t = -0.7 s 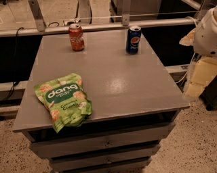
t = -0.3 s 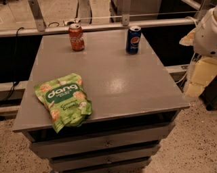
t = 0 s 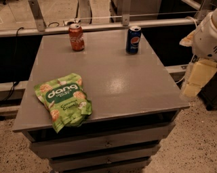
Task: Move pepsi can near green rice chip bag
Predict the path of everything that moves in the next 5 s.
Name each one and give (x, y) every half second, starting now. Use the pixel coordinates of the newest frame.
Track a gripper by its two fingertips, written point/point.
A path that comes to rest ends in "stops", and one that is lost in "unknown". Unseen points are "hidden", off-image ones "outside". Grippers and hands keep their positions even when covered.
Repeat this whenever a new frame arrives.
robot gripper: (185, 98)/(180, 43) (176, 84)/(182, 37) (166, 69)/(179, 30) (155, 58)/(171, 26) (145, 52)/(163, 25) (137, 49)/(155, 24) (129, 46)/(148, 24) (124, 45)/(138, 26) (125, 43)/(134, 29) (127, 41)/(133, 31) (129, 41)/(135, 30)

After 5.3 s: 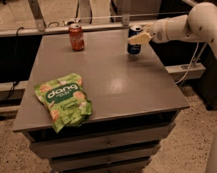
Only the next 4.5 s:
blue Pepsi can: (135, 40) (127, 46) (119, 55) (111, 66) (103, 73) (98, 77) (96, 78) stops
robot gripper: (129, 41)/(135, 31) (121, 47)/(126, 35) (114, 57)/(118, 43) (106, 69)/(110, 53) (99, 76)/(102, 59) (95, 81)/(97, 63) (92, 82)/(95, 65) (96, 82)/(96, 60) (107, 85)/(101, 50) (117, 74)/(113, 39)

